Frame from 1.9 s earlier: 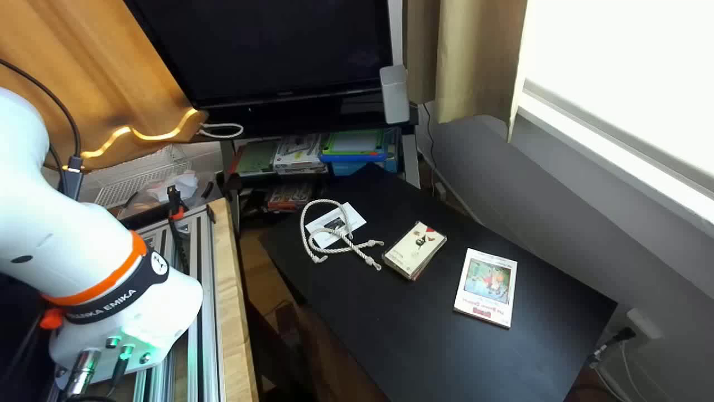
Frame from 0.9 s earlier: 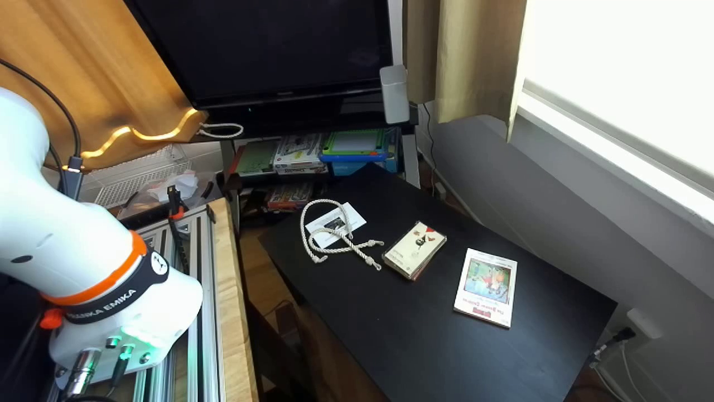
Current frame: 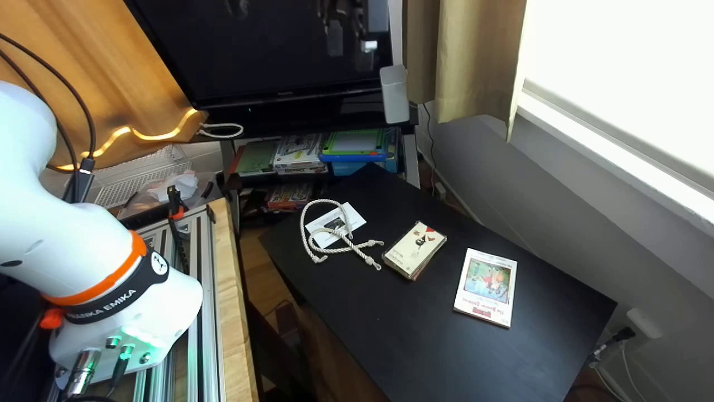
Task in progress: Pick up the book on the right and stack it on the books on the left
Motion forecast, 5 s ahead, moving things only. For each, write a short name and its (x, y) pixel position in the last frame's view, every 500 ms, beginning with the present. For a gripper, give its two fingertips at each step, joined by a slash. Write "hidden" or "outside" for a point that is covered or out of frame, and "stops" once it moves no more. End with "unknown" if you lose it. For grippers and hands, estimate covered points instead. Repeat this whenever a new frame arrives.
gripper: (365, 70)/(338, 56) (404, 126)/(373, 113) (411, 134)/(383, 120) (456, 192)/(429, 174) (468, 218)/(442, 201) (471, 220)/(446, 204) (469, 243)/(447, 227) (484, 256)/(462, 242) (487, 257)/(466, 243) stops

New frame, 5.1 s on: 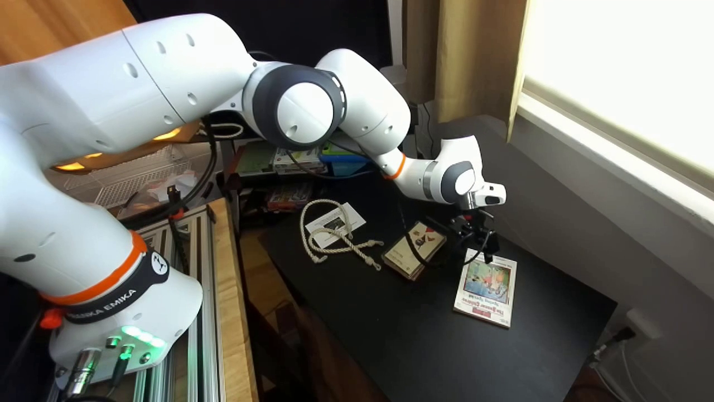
white book with colorful illustrated cover: (485, 288) (485, 288) (485, 288) (485, 288) (488, 290) (492, 293) (495, 293) (494, 282) (487, 274) (476, 264) (457, 250)
gripper: (490, 261)/(468, 247) (488, 260)/(464, 247) (483, 272)/(458, 260) (482, 280)/(460, 270) (474, 278)/(466, 274) (472, 275)/(471, 274) (476, 273)/(475, 272) (476, 261)/(475, 261) (477, 250)/(476, 250) (470, 238)/(469, 238) (451, 224)/(450, 224)

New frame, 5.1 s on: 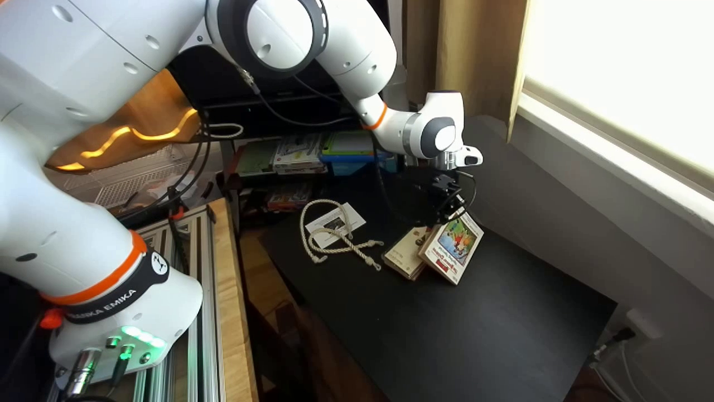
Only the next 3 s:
white book with colorful illustrated cover: (452, 247) (438, 242) (428, 240) (421, 242) (424, 246) stops
gripper: (446, 223)/(445, 222) (432, 218)/(431, 218) (421, 218)/(420, 217) (410, 220)/(409, 220) (411, 223)/(410, 223) (416, 222)/(413, 219) (434, 211)/(416, 202)

